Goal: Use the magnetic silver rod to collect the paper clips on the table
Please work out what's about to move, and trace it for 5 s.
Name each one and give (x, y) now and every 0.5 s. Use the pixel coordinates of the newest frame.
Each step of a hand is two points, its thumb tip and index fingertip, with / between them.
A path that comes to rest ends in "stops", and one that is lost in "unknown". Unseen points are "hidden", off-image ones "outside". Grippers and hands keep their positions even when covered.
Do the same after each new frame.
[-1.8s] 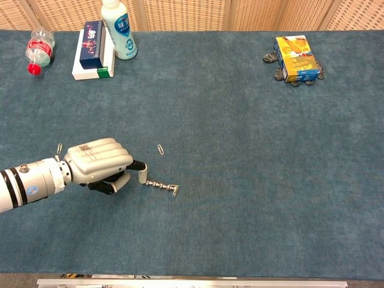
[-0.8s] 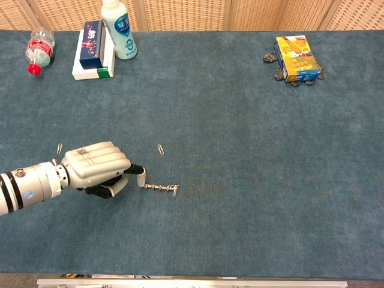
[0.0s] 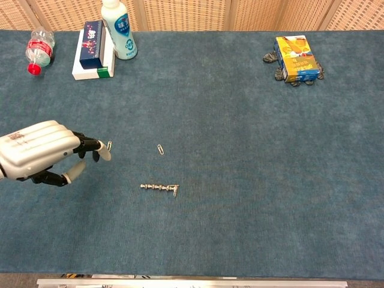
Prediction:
five-fingered robot hand: (84, 163)/(109, 159) (72, 180)/(90, 166) (90, 193)/(104, 176) (105, 189)/(115, 174) (111, 185)/(120, 170) (116, 186)/(124, 170) (119, 189)/(126, 175) (126, 189)/(133, 176) (132, 190)/(138, 177) (137, 191)/(144, 179) (141, 193)/(147, 180)

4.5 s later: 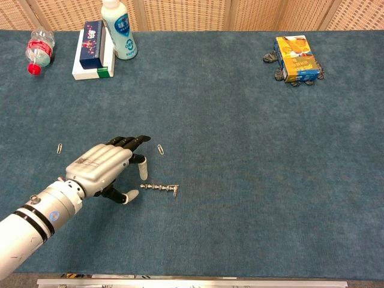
five-fingered robot hand: (137, 191)/(145, 179) (141, 193)/(148, 181) (144, 196)/(150, 181) (145, 194)/(151, 180) (147, 193)/(151, 181) (148, 194)/(152, 182) (149, 193)/(152, 182) (149, 192)/(152, 182) (149, 192)/(151, 183) stops

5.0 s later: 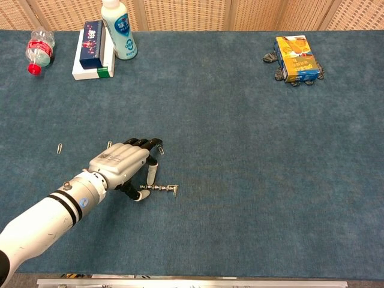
magnetic silver rod: (158, 187) (158, 187) (158, 188) (157, 188) (154, 186) (149, 184) (145, 176) (140, 159) (139, 151) (142, 150) (146, 148)
paper clip: (175, 191) (175, 191) (175, 191) (175, 192) (172, 192) (166, 190) (161, 182) (155, 166) (152, 158) (154, 156) (155, 154)
five-fingered robot hand: (149, 191)/(150, 185) (147, 191)/(150, 184) (147, 191)/(150, 184) (147, 190)/(148, 184) (143, 188)/(145, 182) (140, 186)/(140, 179) (136, 178)/(136, 172) (132, 162)/(132, 156) (132, 154)/(132, 148) (136, 152)/(136, 146) (141, 150)/(140, 144)

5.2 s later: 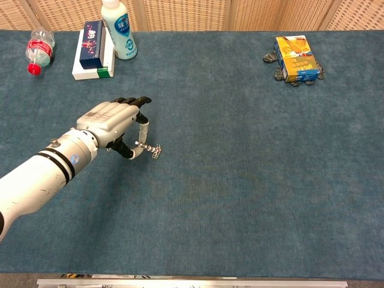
magnetic silver rod: (147, 147) (148, 144) (123, 134) (100, 132) (98, 141) (95, 142) (93, 143) (92, 143) (92, 143) (95, 141) (72, 129)
paper clip: (159, 149) (161, 145) (137, 135) (115, 133) (113, 141) (108, 143) (106, 143) (105, 144) (105, 144) (107, 142) (87, 129)
paper clip: (109, 146) (109, 146) (109, 146) (109, 146) (109, 146) (109, 146) (109, 146) (109, 146) (109, 146) (108, 143) (87, 131)
paper clip: (156, 154) (157, 151) (134, 141) (111, 139) (110, 146) (105, 148) (103, 148) (102, 149) (102, 149) (104, 146) (84, 135)
five-fingered robot hand: (142, 149)/(142, 143) (143, 146)/(142, 140) (118, 137)/(117, 131) (95, 135)/(94, 129) (94, 144)/(92, 138) (89, 145)/(88, 139) (88, 145)/(86, 139) (87, 145)/(85, 140) (88, 145)/(86, 140) (90, 144)/(89, 138) (68, 132)/(66, 126)

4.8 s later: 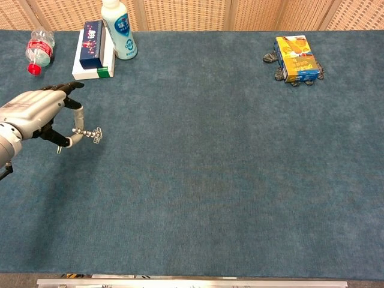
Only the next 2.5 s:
magnetic silver rod: (85, 133) (47, 123) (27, 131) (22, 142) (32, 150) (32, 150)
paper clip: (99, 133) (62, 122) (45, 136) (38, 150) (42, 159) (42, 159)
paper clip: (100, 134) (63, 124) (45, 137) (37, 151) (41, 161) (41, 161)
paper clip: (97, 138) (60, 128) (42, 141) (33, 154) (36, 162) (36, 162)
five-fingered robot hand: (81, 136)/(80, 130) (42, 126)/(40, 120) (18, 131)/(19, 123) (4, 134)/(6, 125) outside outside

